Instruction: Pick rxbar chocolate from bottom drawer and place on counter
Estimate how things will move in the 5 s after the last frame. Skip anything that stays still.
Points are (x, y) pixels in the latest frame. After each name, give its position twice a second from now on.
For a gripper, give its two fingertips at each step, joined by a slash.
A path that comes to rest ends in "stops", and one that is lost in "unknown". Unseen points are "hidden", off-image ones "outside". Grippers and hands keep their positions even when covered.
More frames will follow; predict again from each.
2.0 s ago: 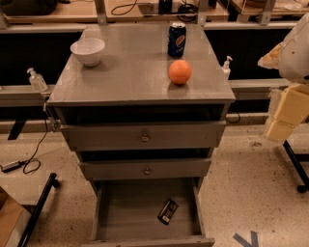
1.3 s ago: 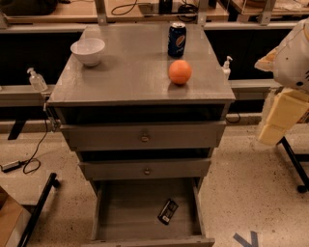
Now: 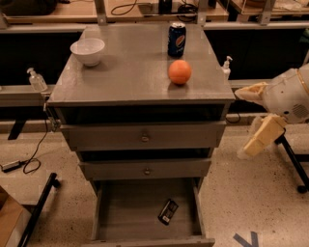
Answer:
robot gripper: (235, 93)/(240, 155) (231, 99)/(241, 160) (230, 106)/(239, 167) (219, 126)/(227, 185) (207, 144)/(218, 197) (206, 151)/(216, 201) (204, 156)/(212, 204) (195, 156)/(199, 201) (189, 158)/(191, 200) (187, 163)/(187, 202) (187, 168)/(185, 208)

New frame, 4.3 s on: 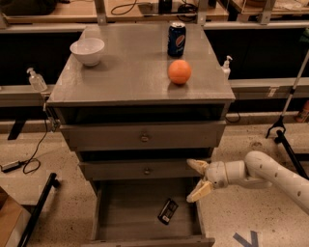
robot gripper: (187, 161)/(188, 200) (187, 167)/(185, 206) (186, 172)/(183, 212) (186, 177)/(180, 217) (185, 180)/(177, 219) (185, 183)/(174, 220) (183, 186)/(169, 222) (182, 188)/(167, 222) (179, 189)/(163, 222) (173, 189)/(157, 220) (171, 189)/(154, 219)

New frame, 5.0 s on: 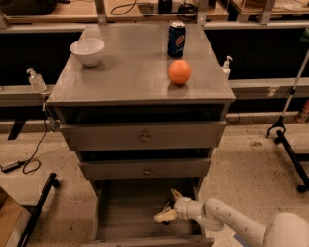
black rxbar chocolate bar: (168, 212) (168, 212) (168, 212) (168, 212) (168, 212) (168, 212) (168, 212) (168, 222) (168, 225) (168, 225) (167, 218)
robot gripper: (171, 189)/(154, 219) (171, 190)/(153, 219) (170, 191)/(151, 220) (169, 193)/(150, 221) (170, 196)/(151, 224) (170, 197)/(153, 221) (170, 198)/(155, 218) (162, 208)/(158, 215) (159, 211)/(159, 214) (159, 211)/(159, 214) (161, 203)/(160, 206)

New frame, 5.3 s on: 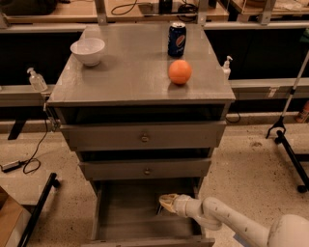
black rxbar chocolate bar: (162, 207) (164, 203) (169, 200) (176, 198) (182, 195) (187, 185) (191, 176) (192, 173) (196, 173) (200, 156) (199, 136)
robot gripper: (160, 197)/(159, 200) (163, 192)/(163, 195) (168, 188)/(169, 191) (175, 184)/(176, 187) (182, 180)/(183, 183) (186, 169)/(186, 172) (190, 158)/(190, 161) (190, 156)/(190, 160) (194, 154)/(194, 157) (201, 137)/(201, 140) (199, 116)/(199, 119)

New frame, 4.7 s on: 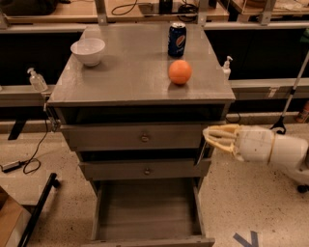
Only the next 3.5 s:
black rxbar chocolate bar: (202, 150) (198, 130) (194, 109) (186, 89) (169, 71) (154, 59) (146, 68) (132, 88)
robot gripper: (203, 131)/(204, 134) (196, 108)/(197, 112) (190, 86)/(190, 90) (180, 64)/(180, 69) (164, 46)/(164, 50) (150, 35)/(150, 39) (140, 45)/(141, 49) (142, 31)/(139, 70)

